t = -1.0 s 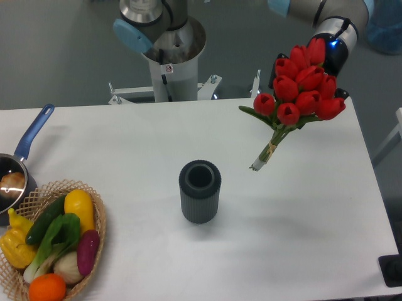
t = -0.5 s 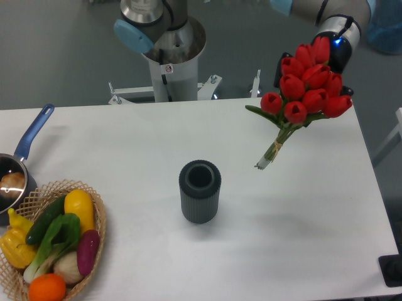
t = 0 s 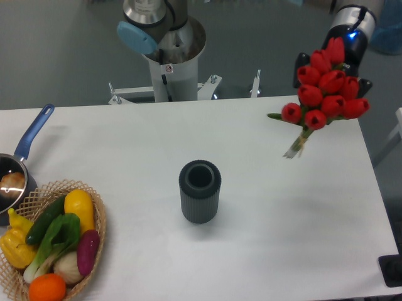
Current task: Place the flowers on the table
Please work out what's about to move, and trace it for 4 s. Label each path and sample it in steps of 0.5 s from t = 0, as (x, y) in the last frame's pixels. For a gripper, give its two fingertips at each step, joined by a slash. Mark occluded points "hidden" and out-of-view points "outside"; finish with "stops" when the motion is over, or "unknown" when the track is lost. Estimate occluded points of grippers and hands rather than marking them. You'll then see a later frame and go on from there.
red tulip bouquet: (323, 95) (328, 109) (315, 130) (307, 156) (309, 177) (302, 186) (295, 193) (292, 197) (291, 206)
gripper: (328, 121)/(301, 109) (348, 119)/(322, 112) (332, 135)/(309, 126) (325, 160)/(304, 150) (328, 177)/(310, 167) (320, 190)/(302, 179) (312, 194)/(295, 183) (309, 194)/(292, 182) (310, 197)/(289, 181)

